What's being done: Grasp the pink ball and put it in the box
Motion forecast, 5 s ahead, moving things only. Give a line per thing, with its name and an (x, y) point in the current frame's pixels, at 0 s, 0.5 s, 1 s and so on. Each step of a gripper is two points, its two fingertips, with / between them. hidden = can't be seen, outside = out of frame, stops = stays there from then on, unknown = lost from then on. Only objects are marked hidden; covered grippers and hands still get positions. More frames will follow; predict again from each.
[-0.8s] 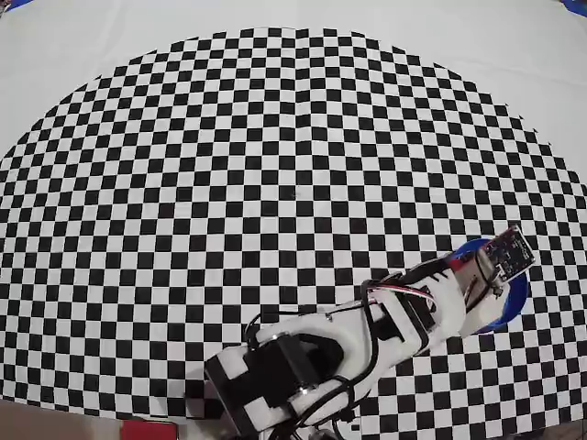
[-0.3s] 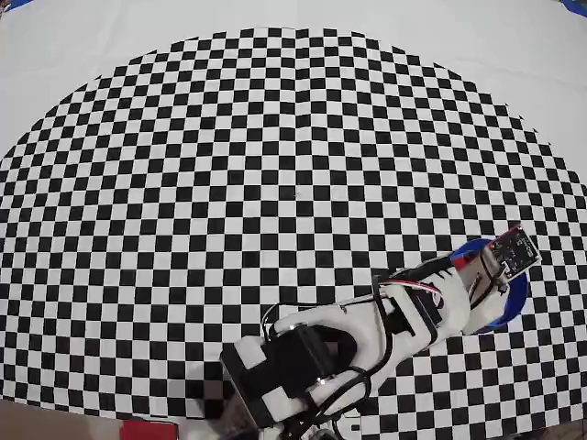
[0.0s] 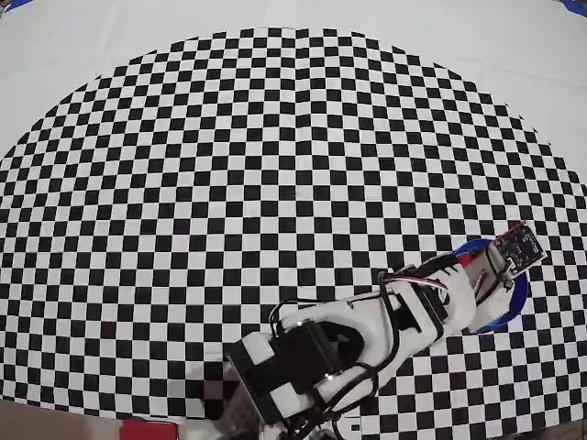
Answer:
gripper: (542, 255)/(534, 242) (542, 256)/(534, 243) (539, 259)/(530, 246) (538, 260)/(529, 247) (538, 260)/(519, 233) (543, 234)/(525, 200) (535, 174)/(526, 145) (429, 122)/(429, 122) (327, 130)/(327, 130) (286, 150)/(286, 150) (287, 182)/(287, 182)

